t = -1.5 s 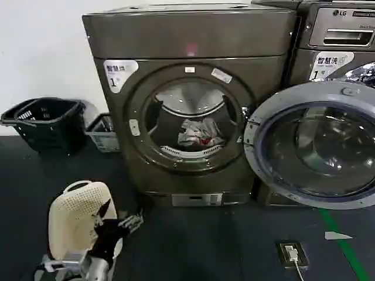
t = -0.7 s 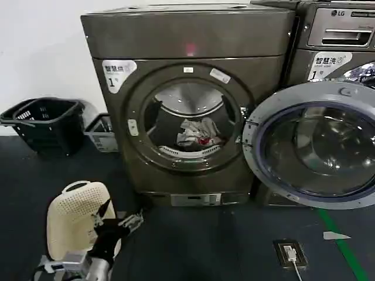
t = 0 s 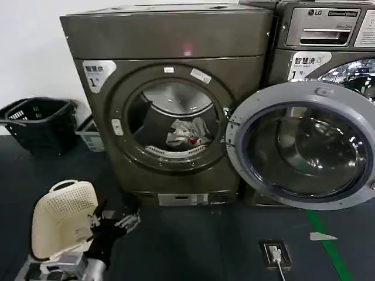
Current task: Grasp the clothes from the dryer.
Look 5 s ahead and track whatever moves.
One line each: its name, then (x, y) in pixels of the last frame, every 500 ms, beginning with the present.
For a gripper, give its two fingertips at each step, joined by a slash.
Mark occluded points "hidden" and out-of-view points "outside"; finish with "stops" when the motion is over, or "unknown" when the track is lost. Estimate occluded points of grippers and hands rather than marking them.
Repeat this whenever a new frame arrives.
gray and red garment: (188, 133) (180, 133) (171, 133) (171, 133) (169, 136) (170, 142) (171, 148) (170, 155) (169, 163) (167, 173) (165, 183)
black robot gripper: (107, 200)/(139, 203) (106, 199)/(139, 200) (105, 198)/(139, 197) stops

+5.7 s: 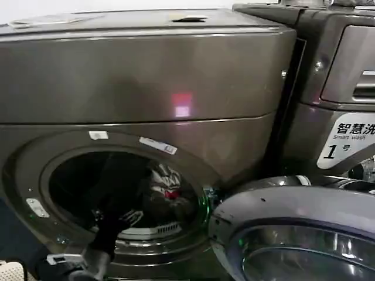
gray and red garment: (166, 191) (166, 191) (166, 191) (166, 191) (166, 191) (166, 191) (166, 193) (165, 193) (164, 191) (164, 187) (163, 182)
black robot gripper: (110, 194)/(142, 193) (121, 176)/(149, 179) (137, 159)/(161, 163) (149, 152)/(170, 157) (151, 160)/(170, 165) (153, 176)/(170, 177) (157, 184)/(169, 181) (159, 184)/(166, 182) (158, 180)/(163, 179) (156, 171)/(160, 171) (154, 162)/(158, 163)

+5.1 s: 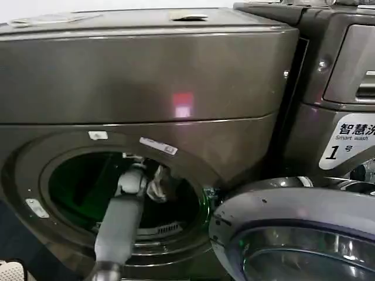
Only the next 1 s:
black robot gripper: (154, 160)/(158, 161) (149, 156)/(154, 157) (147, 153)/(151, 154)

